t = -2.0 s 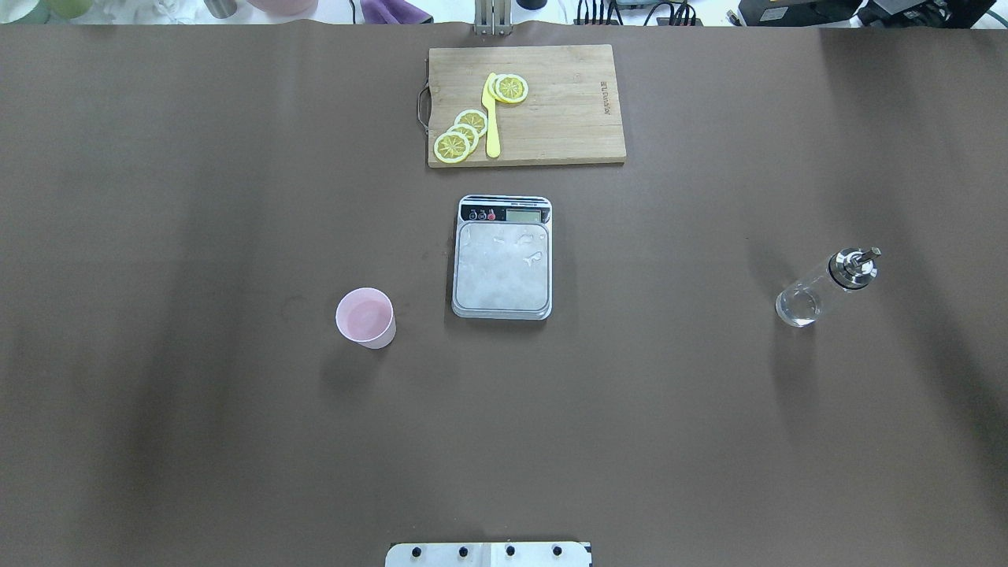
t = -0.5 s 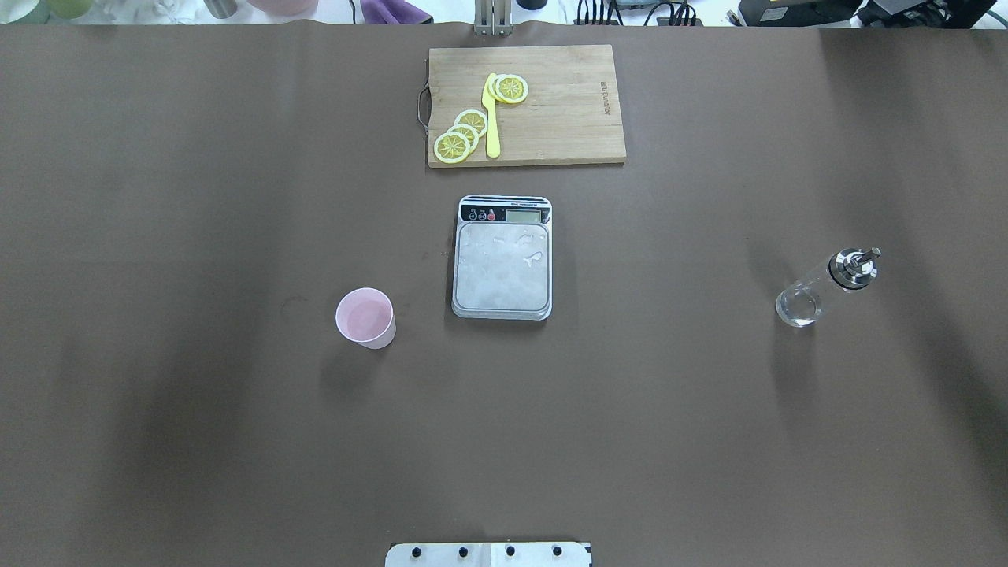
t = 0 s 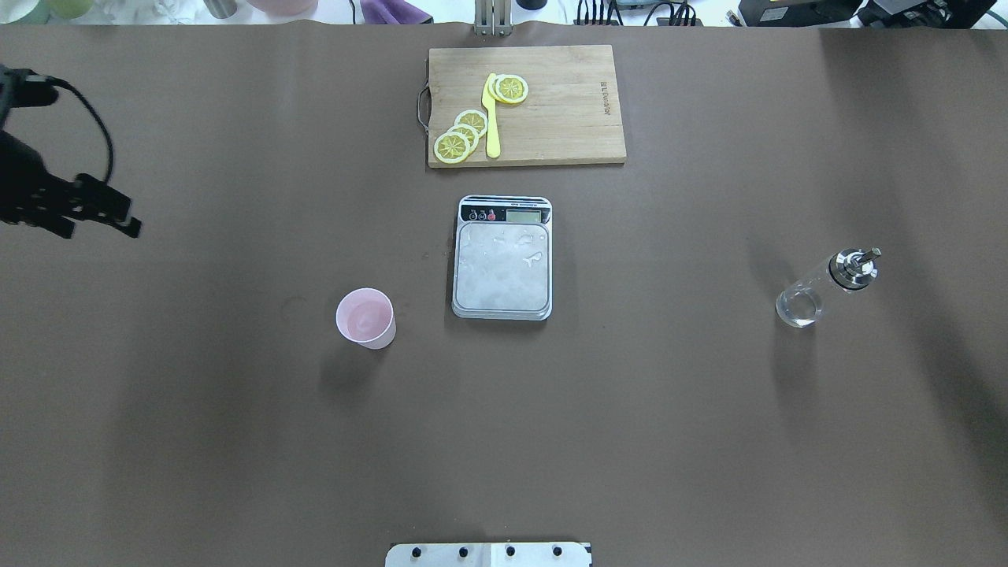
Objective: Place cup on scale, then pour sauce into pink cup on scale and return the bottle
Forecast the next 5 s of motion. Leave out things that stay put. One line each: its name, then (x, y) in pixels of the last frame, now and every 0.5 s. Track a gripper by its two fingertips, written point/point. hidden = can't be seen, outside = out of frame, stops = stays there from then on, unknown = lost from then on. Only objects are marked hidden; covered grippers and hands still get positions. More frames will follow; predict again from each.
pink plastic cup: (365, 318) (365, 318) (365, 318) (373, 319) (387, 320) (413, 305) (498, 252) (505, 246) (503, 245) (496, 238) (496, 238)
robot's left gripper: (77, 235)/(140, 234) (253, 292)/(316, 286) (304, 319)/(360, 315) (323, 333)/(360, 330) (364, 328)/(366, 328) (430, 292)/(432, 292) (475, 259)/(477, 259) (482, 253)/(484, 252) (480, 253)/(484, 253) (448, 237)/(496, 229) (344, 195)/(416, 186)
robot's right gripper: outside outside outside outside (1002, 237)/outside (1002, 287)/outside (987, 315)/(1004, 274) (962, 322)/(975, 279) (943, 332)/(953, 291) (935, 332)/(944, 285) (926, 321)/(935, 271)

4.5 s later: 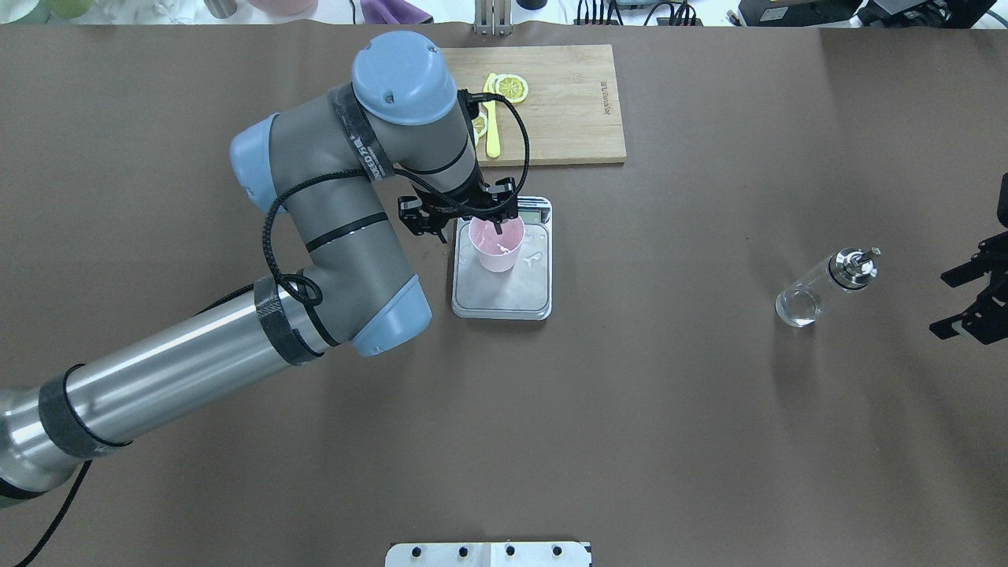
robot's left gripper: (452, 239)/(496, 232) (353, 198)/(424, 189) (232, 137)/(311, 134) (193, 117)/(273, 115) (177, 107)/(257, 104) (174, 105)/(254, 101) stops
robot's right gripper: (936, 333)/(945, 286) (927, 322)/(936, 272) (925, 311)/(938, 263) (931, 306)/(948, 261) (903, 310)/(921, 261) (868, 324)/(885, 277) (839, 322)/(859, 279) (830, 316)/(850, 275) (813, 320)/(833, 278) (807, 311)/(829, 269) (804, 306)/(825, 264)

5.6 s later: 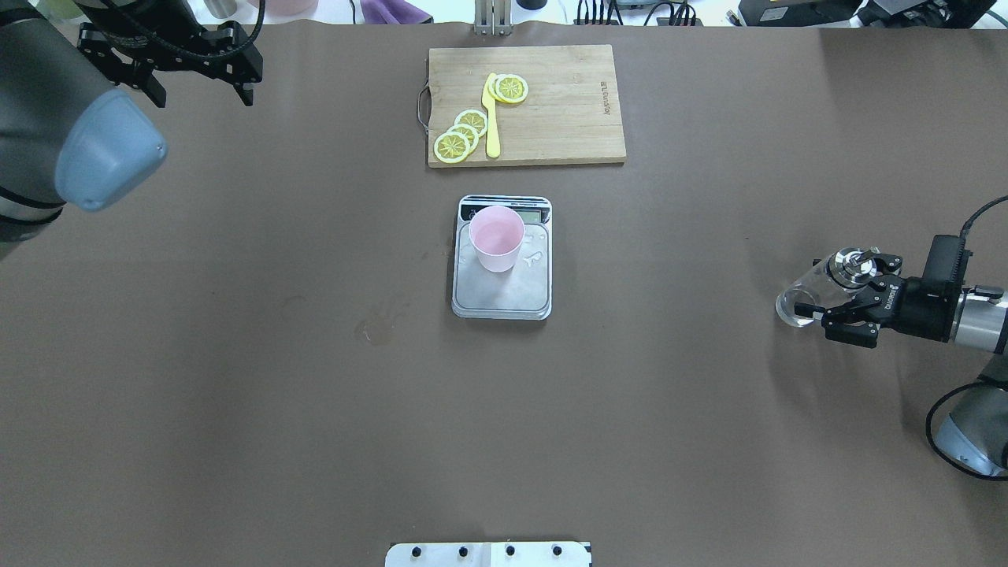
clear glass sauce bottle with metal spout: (825, 287) (823, 286) (795, 264) (753, 232) (711, 199) (683, 232) (655, 269) (625, 283) (594, 274) (564, 264) (572, 262)
robot's left gripper: (167, 101)/(248, 100) (167, 101)/(248, 100) (151, 89)/(232, 91) (75, 76)/(155, 89) (16, 64)/(92, 80) outside/(35, 83) outside/(13, 93) outside/(8, 103) stops
robot's right gripper: (794, 306)/(812, 267) (795, 306)/(810, 268) (782, 279)/(797, 248) (730, 236)/(749, 206) (678, 215)/(703, 184) (658, 262)/(684, 228) (642, 307)/(667, 269) (610, 312)/(635, 275) (591, 304)/(617, 268) (590, 290)/(616, 253) (598, 278)/(623, 240)

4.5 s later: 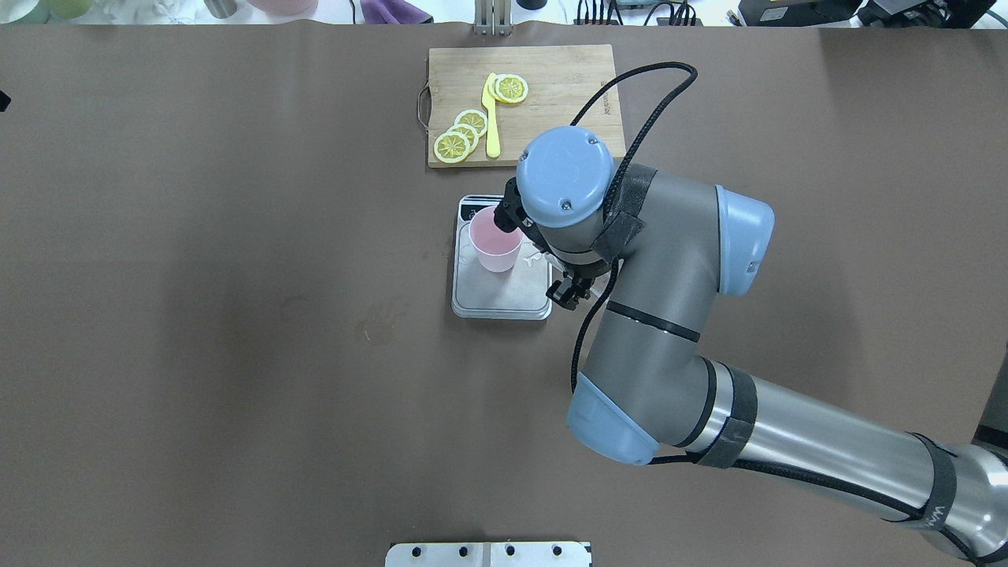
clear glass sauce bottle with metal spout: (564, 265) (572, 262) (580, 259) (588, 257) (590, 246) (584, 237) (584, 231) (587, 230) (589, 228) (591, 226) (598, 231)
robot's right gripper: (589, 291)/(615, 254) (598, 278)/(623, 240) (597, 272)/(617, 231) (600, 275)/(616, 233) (607, 273)/(619, 229) (605, 266)/(615, 220) (611, 260)/(618, 214) (616, 259)/(620, 211) (625, 255)/(628, 207) stops

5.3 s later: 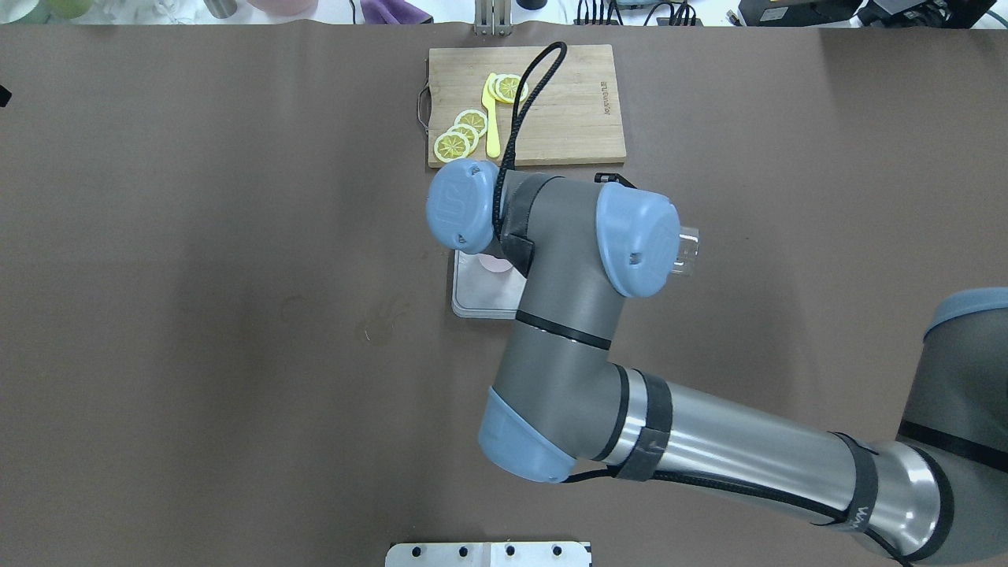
clear glass sauce bottle with metal spout: (611, 239) (636, 229) (725, 220) (820, 210) (873, 206) (912, 203) (940, 205) (952, 218) (955, 240) (954, 253) (950, 261)
robot's right gripper: (632, 270)/(640, 224) (648, 264)/(664, 220) (717, 245)/(738, 206) (803, 238)/(824, 200) (861, 239)/(883, 202) (880, 228)/(903, 198) (902, 221)/(925, 192) (917, 229)/(939, 201) (920, 254)/(939, 227) (922, 266)/(940, 239) (916, 273)/(934, 246)

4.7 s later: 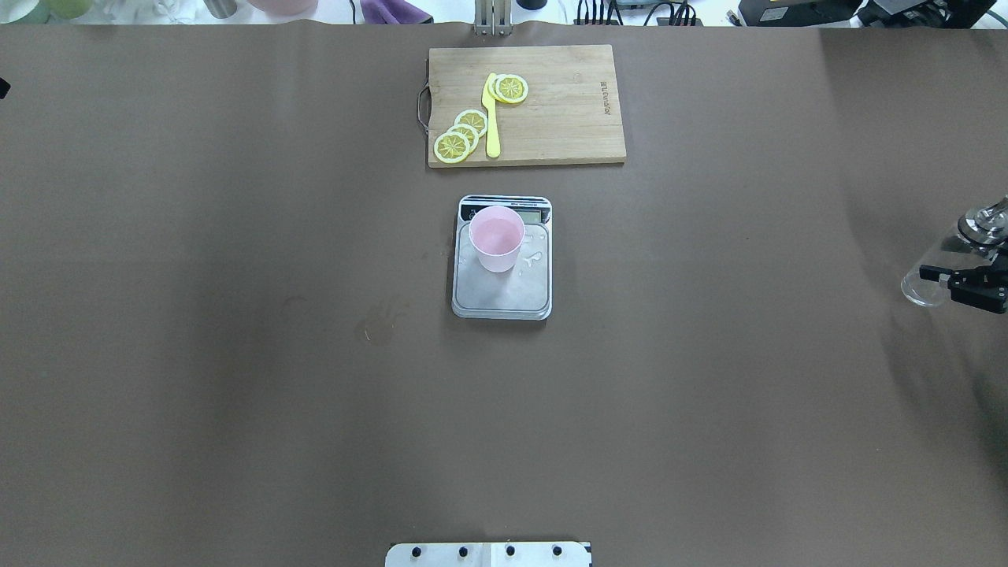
clear glass sauce bottle with metal spout: (953, 257) (948, 264) (944, 272) (948, 282) stops
robot's left gripper: outside/(4, 96) outside/(4, 96) outside/(4, 95) outside/(4, 94) outside/(4, 95) outside/(3, 95) outside/(0, 99) outside outside outside outside
robot's right gripper: (920, 269)/(939, 243) (915, 276)/(933, 250) (917, 283)/(940, 249) (933, 306)/(955, 265) (994, 345)/outside outside outside outside outside outside outside

